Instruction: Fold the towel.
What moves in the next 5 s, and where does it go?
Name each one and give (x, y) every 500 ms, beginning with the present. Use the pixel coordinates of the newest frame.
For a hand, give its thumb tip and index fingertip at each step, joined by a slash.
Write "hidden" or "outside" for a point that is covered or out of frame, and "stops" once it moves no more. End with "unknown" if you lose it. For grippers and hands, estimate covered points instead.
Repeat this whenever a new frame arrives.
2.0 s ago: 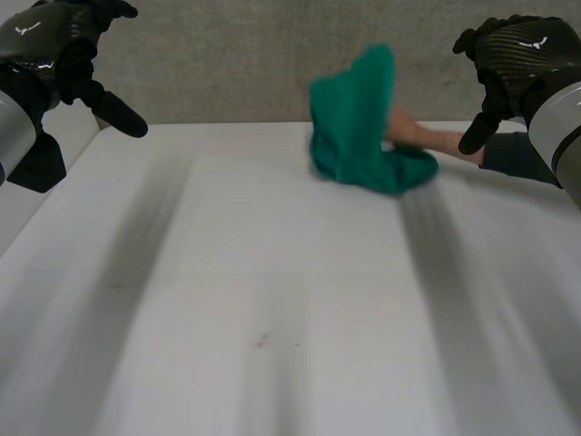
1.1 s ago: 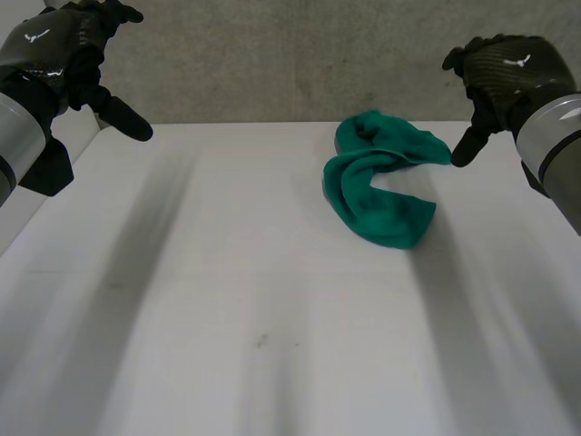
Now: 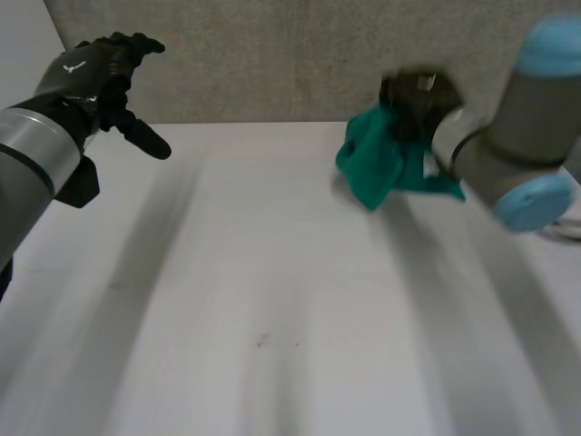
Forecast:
green towel: (395, 150) (370, 127) (368, 198) (381, 182) (363, 162) (322, 231) (317, 267) (313, 246) (304, 239) (262, 213) (245, 206)
left robot hand: (166, 154)/(163, 49) (219, 196)/(223, 137) (183, 167)/(184, 156) (235, 302)/(251, 236) (279, 253)/(271, 232) (164, 210)/(165, 195) (151, 225)/(156, 211) (176, 230)/(181, 213) (188, 203)/(192, 187) (189, 132)/(195, 111) (191, 79)/(197, 55)
right robot hand: (399, 134)/(385, 107) outside (440, 25)/(430, 9) (442, 9)/(431, 0) outside (490, 250)/(467, 227) (472, 242)/(449, 211) (435, 214)/(429, 157) (393, 260)/(373, 198) (339, 262)/(323, 210) (303, 233)/(293, 178)

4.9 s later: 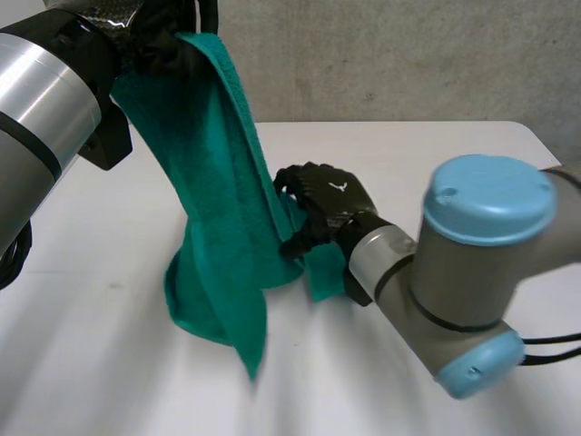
green towel: (241, 209) (263, 195) (322, 204) (272, 84) (290, 235) (284, 251) (286, 253) (299, 223) (310, 236) (302, 138) (297, 158)
left robot hand: (202, 62)/(209, 36) (147, 146)/(149, 130) (193, 155)/(198, 140) (156, 88)/(161, 70) (172, 168)/(173, 153) (158, 193)/(160, 178) (163, 196)/(166, 180) (132, 170)/(133, 152) (138, 176)/(142, 162) (123, 114)/(124, 96) (134, 187)/(136, 168)
right robot hand: (285, 252)/(277, 192) (374, 158)/(358, 123) (392, 156)/(374, 130) (392, 96)/(372, 65) (385, 207)/(368, 181) (420, 210)/(415, 154) (420, 238)/(428, 204) (468, 195)/(463, 164) (486, 180)/(470, 159) (490, 101)/(479, 77) (466, 178)/(453, 154)

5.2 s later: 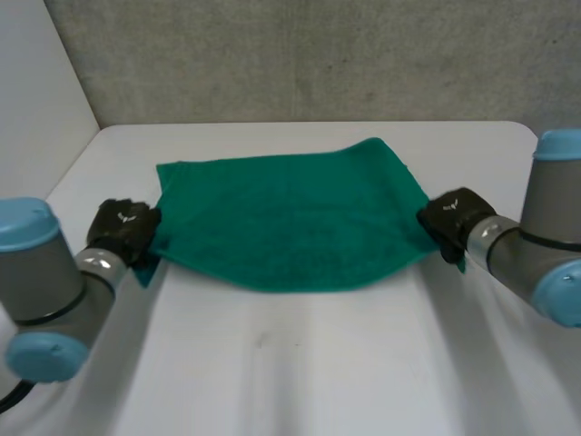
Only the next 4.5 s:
green towel: (298, 216) (308, 265) (305, 236) (302, 203) (319, 275) (327, 291) (330, 279) (333, 268) (368, 270) (355, 275)
left robot hand: (153, 261)/(156, 243) (131, 288)/(140, 272) (141, 254)/(149, 237) (153, 218)/(159, 200) (138, 292)/(147, 277) (142, 304)/(157, 276) (157, 285)/(177, 239) (171, 267)/(196, 202) (168, 263)/(195, 191) (180, 257)/(206, 182)
right robot hand: (449, 258)/(432, 238) (496, 281)/(475, 259) (478, 251)/(462, 228) (459, 220)/(446, 196) (512, 278)/(490, 257) (527, 298)/(505, 275) (523, 296)/(505, 270) (518, 295)/(505, 265) (497, 228)/(482, 200) (380, 234)/(345, 184)

